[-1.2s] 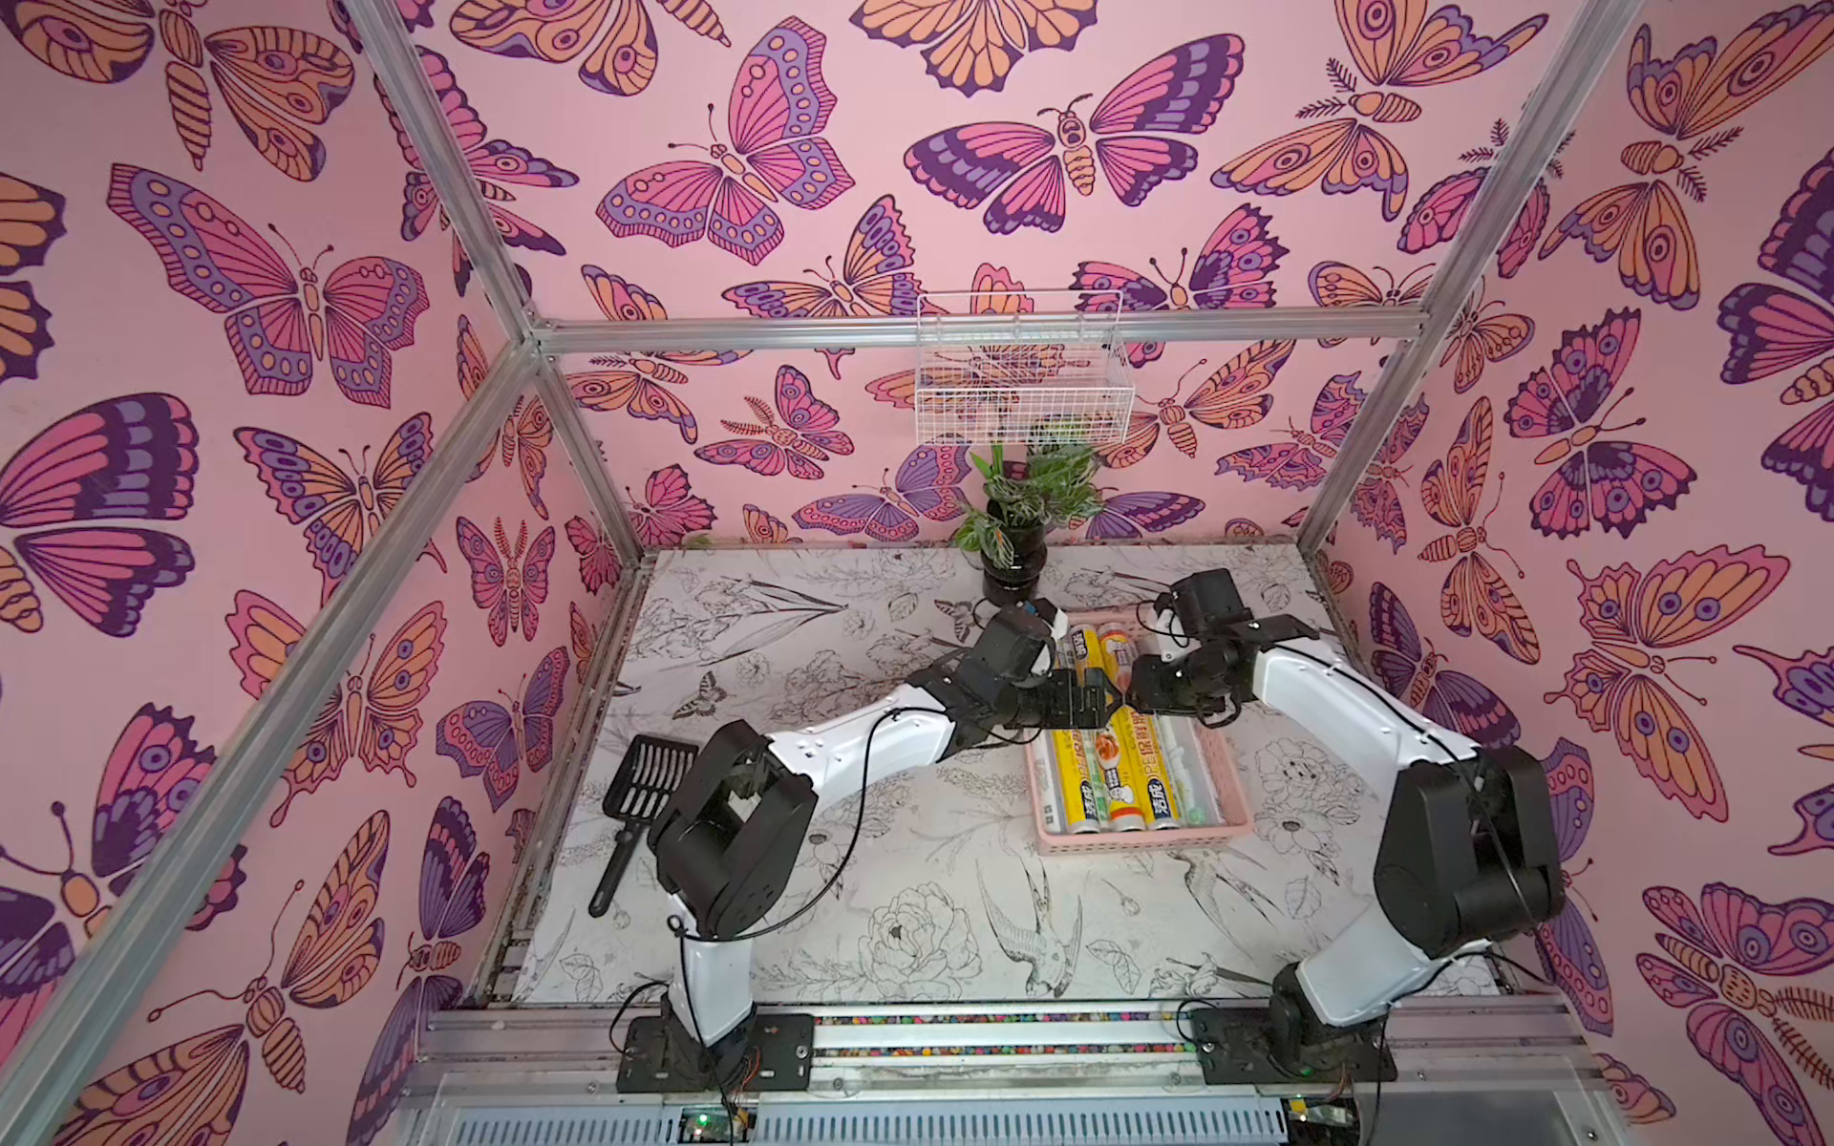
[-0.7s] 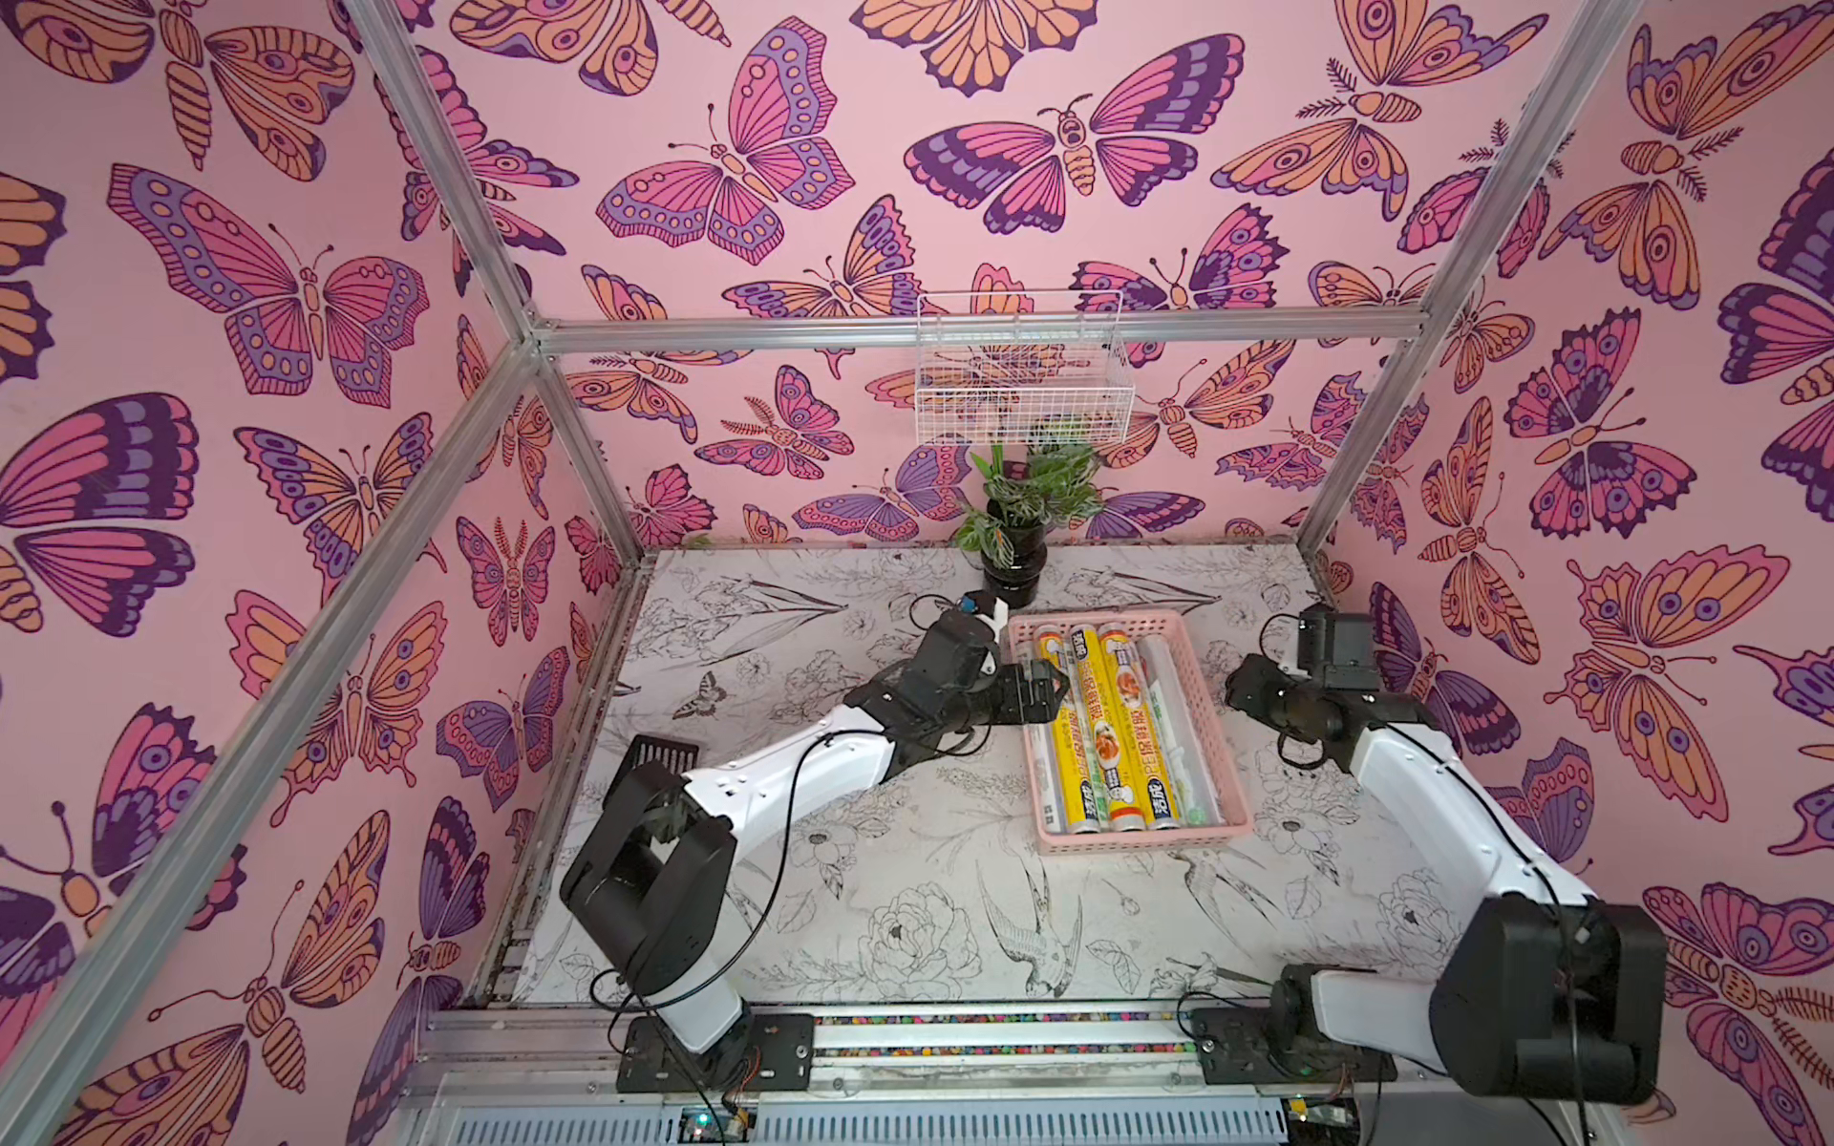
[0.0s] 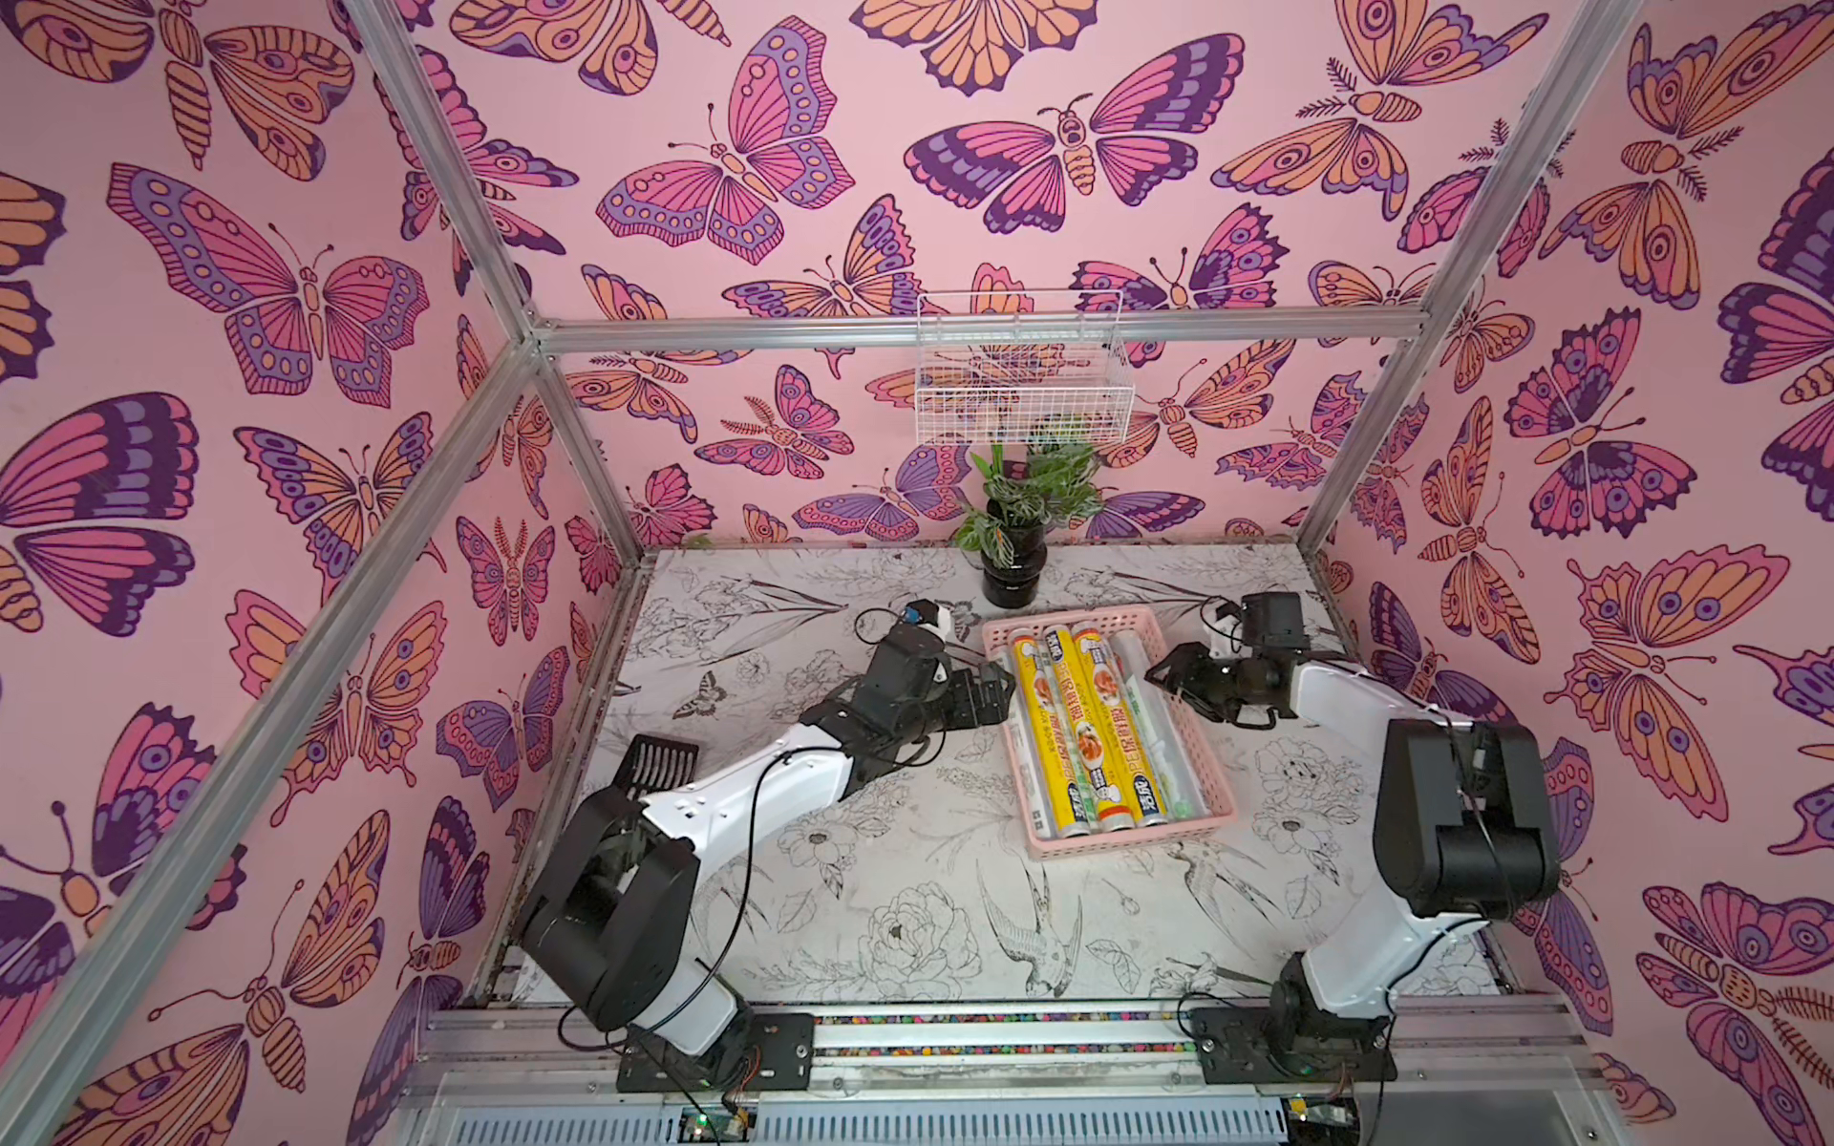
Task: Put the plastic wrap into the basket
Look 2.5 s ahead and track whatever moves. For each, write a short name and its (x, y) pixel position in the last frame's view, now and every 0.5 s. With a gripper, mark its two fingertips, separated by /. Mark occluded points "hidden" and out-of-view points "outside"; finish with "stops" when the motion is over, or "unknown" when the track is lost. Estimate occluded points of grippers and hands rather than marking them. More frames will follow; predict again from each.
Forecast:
pink basket of plastic wrap rolls: (1106, 728) (1043, 759) stops
left gripper: (1012, 679)/(1006, 708) (931, 682)/(928, 711) (805, 682)/(828, 688) (754, 719)/(782, 719) (745, 708)/(774, 702) (745, 708)/(774, 702)
right gripper: (1149, 682)/(1155, 668) (1086, 708)/(1095, 693) (1201, 682)/(1224, 665) (1215, 668)/(1244, 662) (1224, 711)/(1252, 711) (1212, 693)/(1241, 699)

